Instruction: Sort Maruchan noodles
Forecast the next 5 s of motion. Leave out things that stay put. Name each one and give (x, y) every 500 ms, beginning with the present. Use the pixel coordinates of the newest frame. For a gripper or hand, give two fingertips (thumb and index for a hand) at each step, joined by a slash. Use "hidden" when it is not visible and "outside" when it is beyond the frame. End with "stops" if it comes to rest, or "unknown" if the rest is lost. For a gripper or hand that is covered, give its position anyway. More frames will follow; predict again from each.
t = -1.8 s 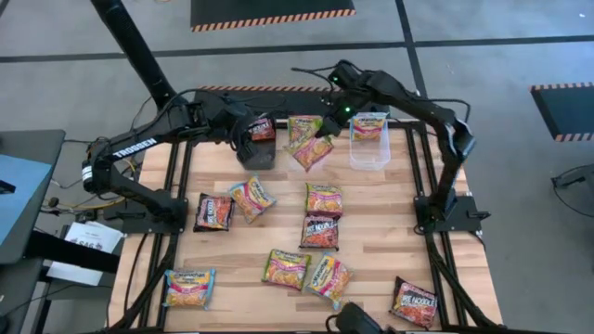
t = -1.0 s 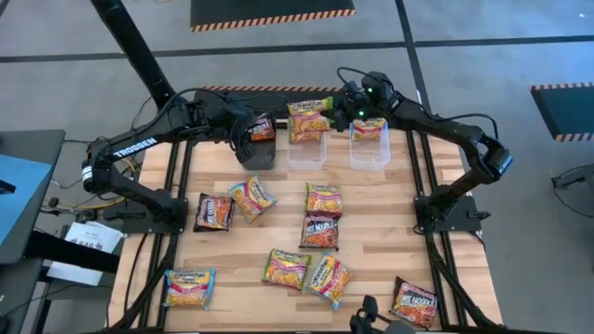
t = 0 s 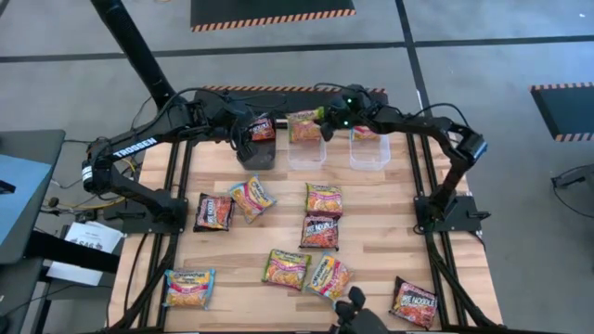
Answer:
green Maruchan noodle packet: (305, 125) (303, 128) (303, 132) (303, 135) (303, 136) (303, 135) (297, 142) stops
robot's right gripper: (313, 122)/(315, 119) (312, 123)/(314, 121) (312, 123)/(315, 120) (309, 128)/(315, 123) (312, 130)/(315, 126) (313, 130)/(314, 130) (308, 133)/(308, 133) (311, 134)/(314, 132) (301, 124)/(307, 120) (297, 138)/(301, 134) (298, 147)/(303, 144)

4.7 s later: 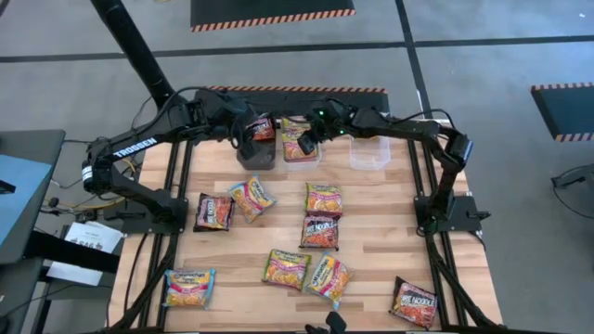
robot's left gripper: (253, 122)/(257, 128) (254, 123)/(257, 129) (253, 123)/(257, 129) (253, 123)/(257, 129) (252, 124)/(256, 130) (245, 123)/(249, 129) (227, 121)/(232, 127) (218, 131)/(222, 136) (223, 142)/(226, 148) stops
robot's right gripper: (297, 140)/(301, 136) (297, 153)/(302, 150) (297, 153)/(302, 149) (296, 143)/(301, 139) (297, 137)/(302, 133) (307, 140)/(312, 135) (329, 162)/(337, 153) (340, 189)/(348, 179) (345, 227)/(351, 215) (341, 267)/(344, 253) (337, 282)/(340, 267)

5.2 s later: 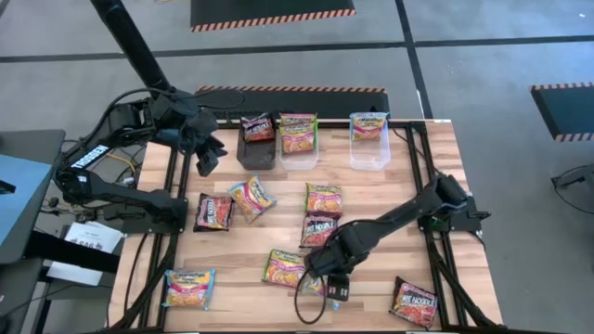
blue Maruchan noodle packet: (330, 279) (330, 279) (332, 279) (334, 280) (338, 280) (351, 274) hidden (348, 264) stops
robot's right gripper: (336, 286)/(338, 271) (329, 290)/(327, 274) (333, 287)/(333, 273) (332, 281)/(332, 281) (336, 279)/(336, 279) (355, 266)/(355, 266) (361, 261)/(361, 260) (369, 246)/(369, 246) (362, 235)/(362, 234) (358, 234)/(358, 227) (357, 244)/(351, 233)

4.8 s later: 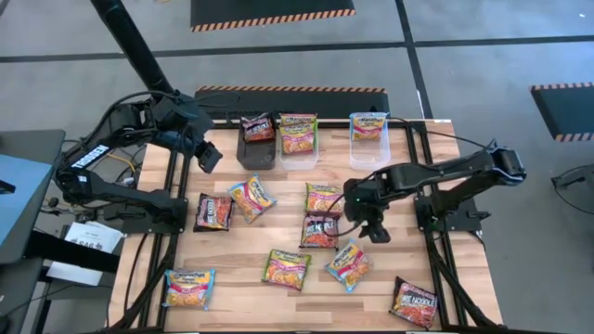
blue Maruchan noodle packet: (349, 265) (349, 265) (349, 265) (349, 268) (350, 270) (350, 272) (350, 271) (349, 264) (341, 228) (349, 191) (361, 154)
robot's right gripper: (358, 239)/(354, 228) (355, 250)/(349, 240) (349, 263)/(342, 253) (343, 266)/(335, 256) (342, 268)/(335, 258) (341, 266)/(338, 261) (345, 271)/(345, 271) (340, 263)/(340, 263) (339, 221)/(339, 220) (356, 156)/(356, 156) (370, 114)/(371, 114)

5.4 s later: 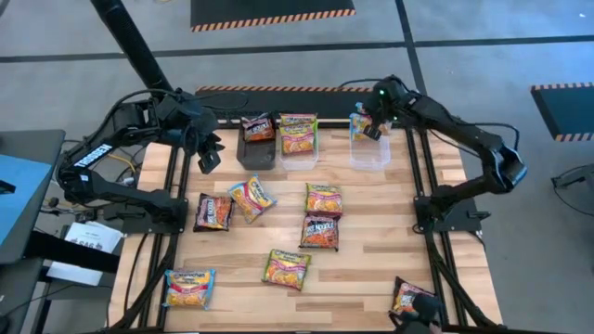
blue Maruchan noodle packet: (370, 124) (369, 130) (368, 133) (368, 135) (368, 136) (368, 136) (368, 136) (368, 136) hidden (368, 136) (368, 136)
hand on the right: (426, 331)/(432, 325) (416, 323)/(423, 316) (410, 317)/(420, 310) (411, 316)/(421, 309) (411, 315)/(421, 309) outside outside outside outside outside outside
robot's left gripper: (221, 140)/(224, 146) (220, 137)/(224, 143) (220, 137)/(224, 143) (220, 137)/(224, 143) (219, 138)/(222, 144) (218, 138)/(222, 144) (217, 139)/(222, 145) (211, 152)/(218, 157) (207, 169)/(215, 174) (205, 193)/(214, 199) (212, 212)/(220, 218)
robot's right gripper: (369, 111)/(369, 111) (364, 119)/(364, 118) (364, 122)/(366, 118) (365, 121)/(367, 115) (364, 118)/(366, 112) (366, 143)/(368, 138) (362, 149)/(365, 142) (359, 161)/(363, 151) (355, 171)/(360, 161) (350, 185)/(355, 175) (347, 200)/(353, 190)

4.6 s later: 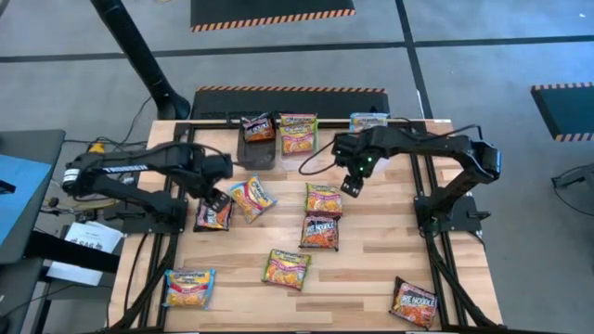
black Fire Noodle packet: (213, 212) (213, 212) (213, 212) (214, 212) (215, 211) (215, 209) (225, 182) (237, 149) (249, 129) (257, 130) (256, 146)
robot's left gripper: (206, 197)/(214, 203) (214, 214)/(222, 220) (213, 216)/(222, 220) (215, 217)/(218, 218) (218, 221)/(218, 221) (215, 216)/(215, 216) (226, 181)/(226, 181) (236, 142)/(236, 142) (241, 114)/(241, 114) (259, 106)/(259, 106) (265, 117)/(265, 117)
robot's right gripper: (349, 187)/(355, 177) (347, 204)/(353, 194) (344, 217)/(348, 205) (340, 216)/(345, 205) (337, 215)/(342, 204) (335, 214)/(341, 203) (334, 211)/(340, 200) (325, 188)/(332, 179) (328, 167)/(337, 160) (331, 160)/(340, 154) (332, 160)/(340, 153)

